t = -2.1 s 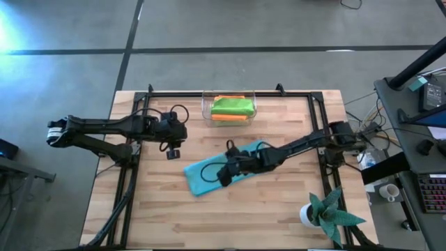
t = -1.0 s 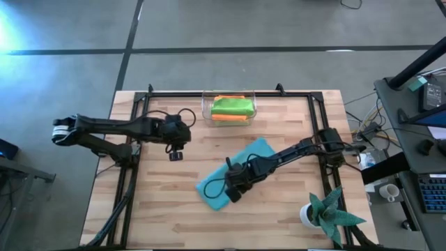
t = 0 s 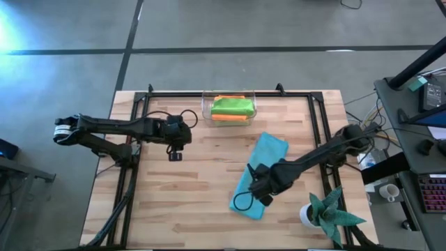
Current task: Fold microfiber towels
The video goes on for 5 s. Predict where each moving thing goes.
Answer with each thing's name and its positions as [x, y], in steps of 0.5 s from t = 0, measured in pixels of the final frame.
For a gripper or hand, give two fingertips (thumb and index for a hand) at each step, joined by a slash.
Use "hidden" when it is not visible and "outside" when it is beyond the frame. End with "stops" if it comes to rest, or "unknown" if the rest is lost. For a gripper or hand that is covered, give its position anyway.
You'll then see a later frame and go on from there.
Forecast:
blue microfiber towel: [259, 176] [259, 176] [259, 176] [259, 176] [259, 176] [259, 176] [255, 176] [249, 178] [242, 179] [235, 179] [231, 179]
robot's left gripper: [186, 138]/[186, 143] [186, 137]/[186, 143] [196, 142]/[196, 150] [224, 143]/[225, 151] [241, 161]/[240, 169] [251, 168]/[250, 177] [245, 172]/[244, 180] [236, 175]/[238, 182] [223, 183]/[228, 188] [220, 179]/[223, 187] [216, 184]/[217, 192]
robot's right gripper: [271, 183]/[271, 183] [277, 193]/[278, 192] [274, 197]/[275, 196] [266, 186]/[267, 185] [265, 178]/[266, 178] [264, 179]/[265, 178] [264, 179]/[265, 178] [265, 179]/[266, 178] [265, 179]/[266, 178] [266, 181]/[267, 180] [265, 187]/[266, 186]

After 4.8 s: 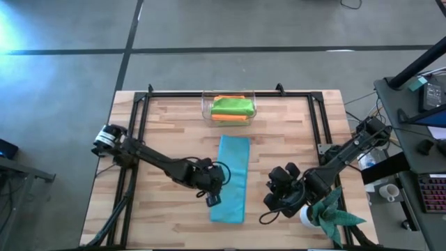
robot's left gripper: [219, 180]/[221, 188] [212, 194]/[211, 204] [209, 197]/[208, 207] [210, 196]/[209, 206] [210, 204]/[208, 213] [213, 210]/[211, 219] [215, 212]/[213, 221] [217, 211]/[215, 219] [217, 212]/[217, 213] [217, 214]/[217, 214] [215, 209]/[215, 209]
robot's right gripper: [267, 184]/[268, 183] [261, 197]/[261, 196] [256, 201]/[257, 200] [252, 202]/[253, 195] [242, 214]/[241, 204] [239, 225]/[237, 214] [239, 227]/[238, 217] [241, 223]/[240, 215] [241, 219]/[241, 218] stops

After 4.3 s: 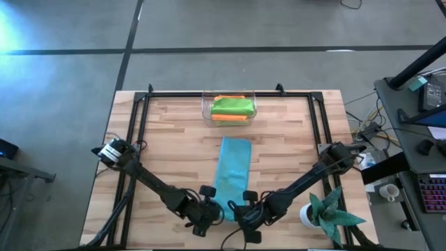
robot's left gripper: [217, 214]/[217, 214] [215, 208]/[215, 208] [216, 213]/[216, 213] [218, 179]/[218, 180] [220, 168]/[220, 168] [221, 169]/[221, 169] [221, 168]/[221, 170] [209, 164]/[210, 167] [207, 163]/[208, 167] stops
robot's right gripper: [242, 220]/[242, 220] [242, 216]/[242, 216] [241, 221]/[241, 221] [243, 187]/[243, 187] [246, 176]/[246, 176] [247, 178]/[247, 178] [249, 176]/[249, 176] [248, 171]/[248, 171] [244, 169]/[244, 169] [243, 166]/[243, 166] [242, 165]/[243, 164]

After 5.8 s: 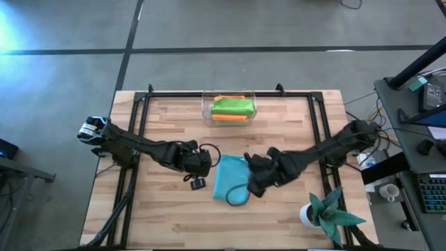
blue microfiber towel: [232, 179] [232, 179] [232, 179] [232, 179] [232, 179] [232, 179] [232, 179] [231, 179] [229, 180] [228, 180] [225, 171]
robot's left gripper: [204, 165]/[205, 168] [201, 169]/[203, 176] [212, 188]/[211, 197] [218, 195]/[216, 203] [218, 195]/[216, 203] [218, 195]/[217, 197] [218, 197]/[218, 197] [217, 198]/[217, 198] [217, 198]/[217, 198] [217, 200]/[217, 200] [211, 193]/[211, 193]
robot's right gripper: [254, 172]/[257, 168] [262, 190]/[264, 185] [255, 198]/[257, 193] [246, 204]/[246, 199] [243, 205]/[243, 200] [245, 210]/[245, 204] [243, 207]/[244, 202] [242, 206]/[242, 197] [240, 209]/[240, 199] [239, 197]/[240, 196] [233, 197]/[233, 197]

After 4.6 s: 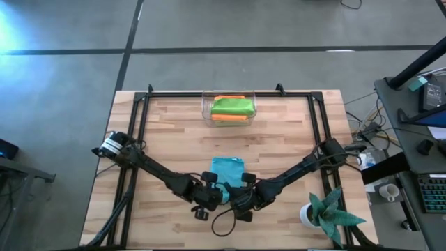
blue microfiber towel: [227, 180] [224, 169] [221, 157] [217, 146] [219, 109] [223, 86] [228, 75] [230, 72] [229, 73] [229, 78] [229, 85]
hand on the left: outside outside outside outside outside outside [191, 236]/[187, 229] [192, 233]/[189, 226] [194, 228]/[191, 221] [195, 225]/[192, 218] outside
hand on the right: outside outside outside outside outside outside [259, 238]/[263, 229] [261, 233]/[264, 224] [264, 224]/[267, 214] [266, 219]/[269, 208] outside
robot's left gripper: [216, 199]/[216, 199] [209, 189]/[209, 189] [205, 169]/[205, 169] [205, 142]/[205, 142] [207, 105]/[207, 105] [212, 80]/[212, 80] [214, 63]/[214, 63] [218, 59]/[218, 59] [215, 57]/[216, 57] [217, 72]/[217, 73] [218, 85]/[218, 85]
robot's right gripper: [239, 197]/[239, 197] [233, 194]/[233, 193] [223, 171]/[223, 171] [218, 142]/[218, 142] [219, 109]/[219, 108] [226, 83]/[226, 83] [230, 66]/[230, 66] [234, 61]/[234, 61] [236, 64]/[236, 64] [242, 70]/[242, 70] [244, 89]/[244, 89]

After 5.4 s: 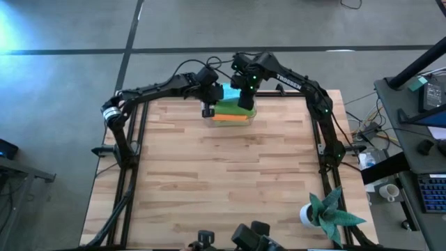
blue microfiber towel: [229, 91] [230, 96] [231, 100] [230, 102] [230, 102] [229, 102] [229, 103] [229, 104] stops
robot's left gripper: [216, 99]/[216, 99] [218, 106]/[218, 107] [217, 113]/[217, 113] [217, 113]/[217, 113] [217, 110]/[216, 114] [210, 101]/[210, 106] [204, 104]/[204, 109] [203, 106]/[203, 111] stops
robot's right gripper: [244, 100]/[244, 100] [247, 107]/[247, 107] [246, 111]/[246, 111] [245, 113]/[246, 111] [246, 113]/[247, 109] [242, 108]/[243, 104] [233, 110]/[234, 107] [235, 118]/[236, 115] [225, 107]/[227, 104] [223, 118]/[225, 115] [224, 115]/[225, 112]

